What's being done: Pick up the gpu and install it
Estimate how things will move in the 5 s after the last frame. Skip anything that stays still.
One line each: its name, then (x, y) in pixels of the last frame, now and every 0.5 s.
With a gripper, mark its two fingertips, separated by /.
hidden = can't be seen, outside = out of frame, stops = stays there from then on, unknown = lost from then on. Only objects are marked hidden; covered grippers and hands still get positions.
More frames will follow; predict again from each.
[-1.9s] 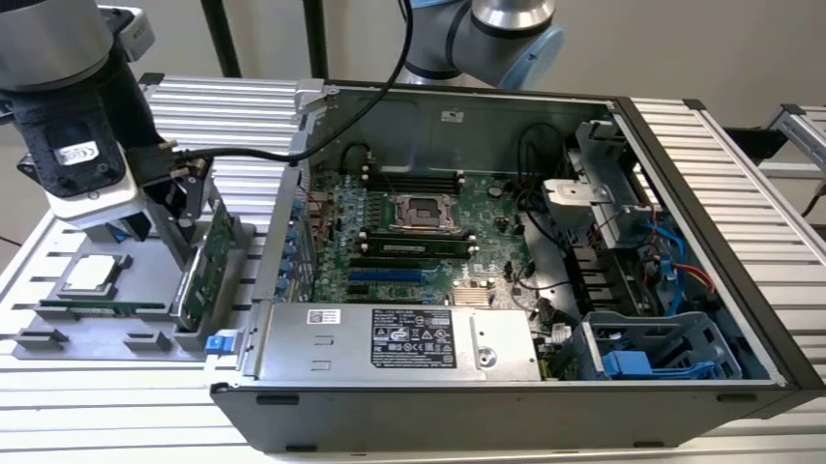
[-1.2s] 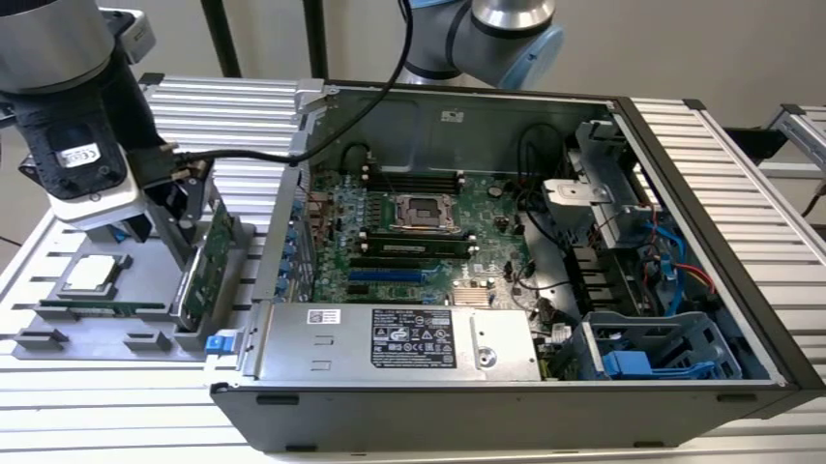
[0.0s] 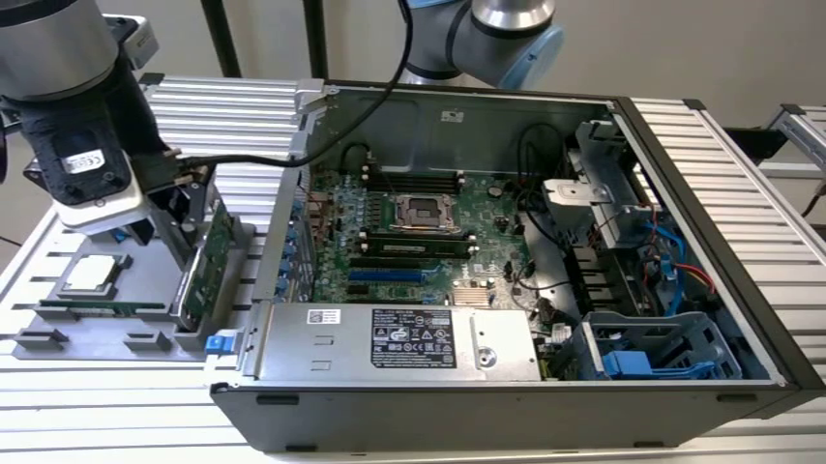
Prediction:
gripper: (214, 233)/(121, 229) (215, 235)/(122, 231) (216, 236)/(123, 232) (216, 238)/(124, 233) (216, 239)/(125, 234) (217, 240)/(126, 236) (217, 241)/(127, 237) (218, 242)/(127, 238) stops

